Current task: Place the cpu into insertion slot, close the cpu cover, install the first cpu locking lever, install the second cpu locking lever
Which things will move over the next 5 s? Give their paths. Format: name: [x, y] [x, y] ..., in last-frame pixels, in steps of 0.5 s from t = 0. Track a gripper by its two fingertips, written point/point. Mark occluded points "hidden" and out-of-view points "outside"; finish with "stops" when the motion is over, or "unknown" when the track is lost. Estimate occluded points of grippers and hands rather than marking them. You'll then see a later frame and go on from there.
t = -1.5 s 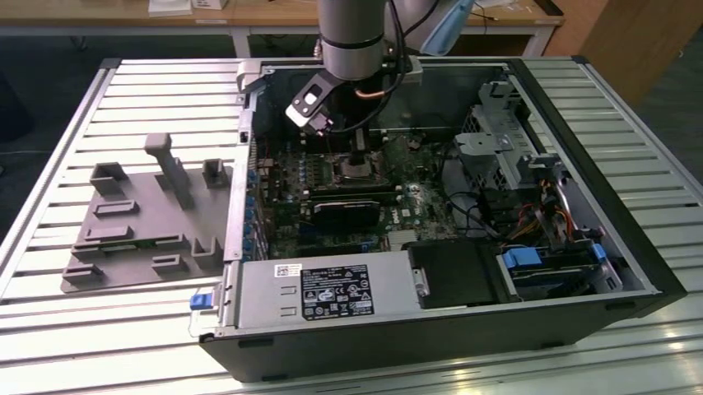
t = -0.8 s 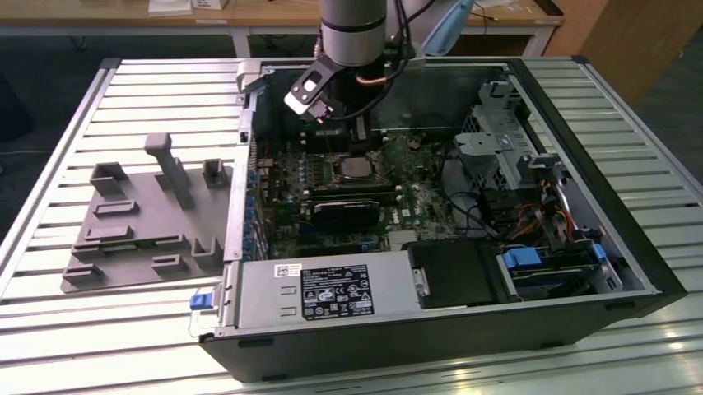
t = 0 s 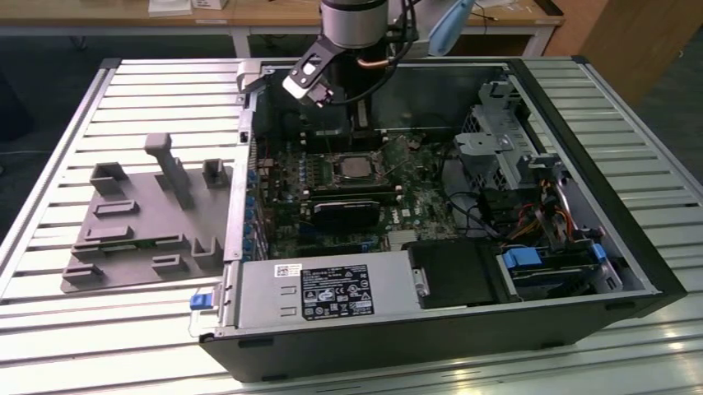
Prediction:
gripper: [359, 150]/[359, 150] [359, 145]/[359, 145] [359, 145]/[359, 144] [359, 144]/[359, 144] [360, 144]/[360, 144] [364, 144]/[364, 144] [372, 144]/[372, 144] [379, 144]/[379, 143] [389, 143]/[389, 143] [399, 143]/[399, 143] [407, 142]/[407, 142]

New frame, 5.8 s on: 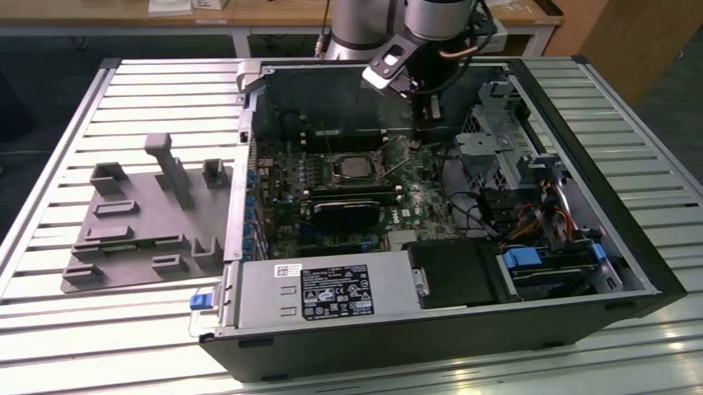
gripper: [417, 143]/[417, 143] [419, 145]/[419, 145] [420, 149]/[420, 149] [418, 152]/[418, 152] [418, 153]/[418, 152] [417, 153]/[417, 153] [412, 153]/[412, 153] [409, 153]/[409, 153] [409, 153]/[409, 153] [405, 154]/[405, 154] [400, 154]/[400, 154]

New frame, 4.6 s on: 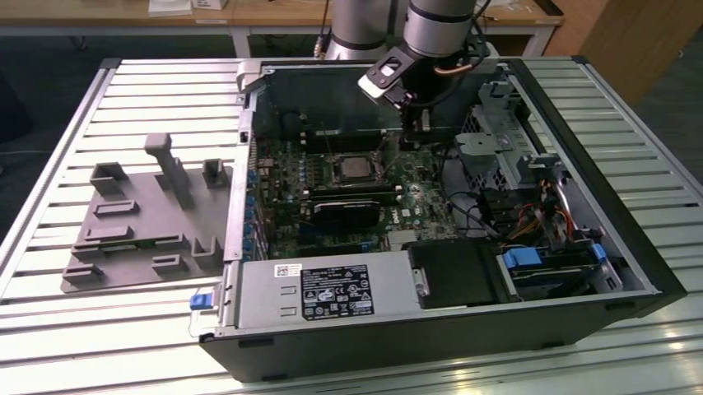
metal CPU locking lever: [389, 163] [386, 162] [383, 161] [382, 160] [381, 160] [380, 160] [379, 160] [377, 160] [373, 160] stops
gripper: [404, 154]/[404, 154] [399, 154]/[399, 154] [391, 154]/[391, 154] [389, 154]/[389, 154] [386, 155]/[386, 155] [386, 155]/[386, 155] [387, 155]/[387, 155] [382, 155]/[382, 155] [377, 156]/[377, 156] [371, 158]/[371, 158] [365, 160]/[365, 160]

